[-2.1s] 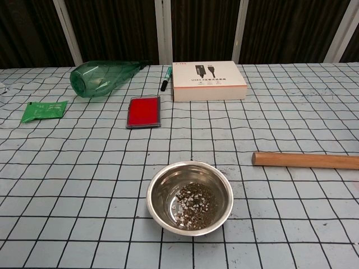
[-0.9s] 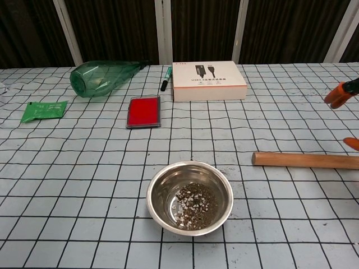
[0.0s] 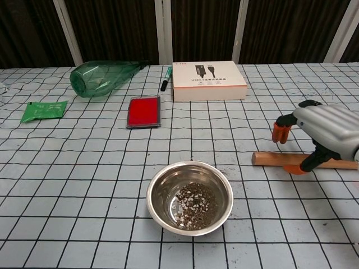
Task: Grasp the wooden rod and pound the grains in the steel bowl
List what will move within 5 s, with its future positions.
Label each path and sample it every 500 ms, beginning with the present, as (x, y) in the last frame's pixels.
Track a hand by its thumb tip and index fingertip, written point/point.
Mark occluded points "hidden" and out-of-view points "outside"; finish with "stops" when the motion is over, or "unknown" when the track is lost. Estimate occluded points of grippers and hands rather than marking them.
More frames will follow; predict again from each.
wooden rod: (309, 161) (309, 161) (309, 161) (309, 161) (309, 160) (309, 157) (308, 149) (306, 128) (298, 103) (281, 68) (249, 81)
robot hand with orange fingertips: (284, 168)/(275, 141) (277, 169)/(270, 146) (273, 165)/(268, 148) (273, 167)/(269, 152) (273, 165)/(269, 152) (273, 159)/(269, 147) (270, 140)/(266, 124) (281, 104)/(280, 82) (291, 68)/(296, 43) (292, 24)/(300, 0) (259, 42)/(271, 14)

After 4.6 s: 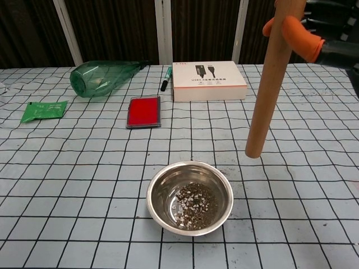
wooden rod: (274, 66) (241, 86) (222, 105) (210, 122) (210, 132) (215, 134) (220, 137) (225, 118) (226, 117) (225, 127) (226, 133)
robot hand with orange fingertips: (287, 20)/(293, 0) (249, 51)/(263, 19) (226, 71)/(241, 37) (212, 90)/(227, 56) (212, 101)/(227, 68) (219, 104)/(234, 71) (226, 106)/(242, 75) (231, 85)/(249, 54) (233, 85)/(251, 55) (234, 96)/(252, 66) (235, 103)/(253, 74)

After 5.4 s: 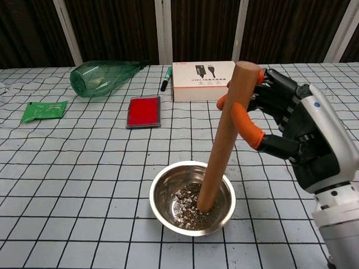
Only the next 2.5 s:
wooden rod: (227, 135) (234, 120) (270, 66) (334, 37) (358, 64) (349, 98)
robot hand with orange fingertips: (236, 106)/(254, 76) (245, 90)/(264, 61) (270, 40)/(294, 10) outside (358, 50)/(357, 29) (346, 75)/(335, 42)

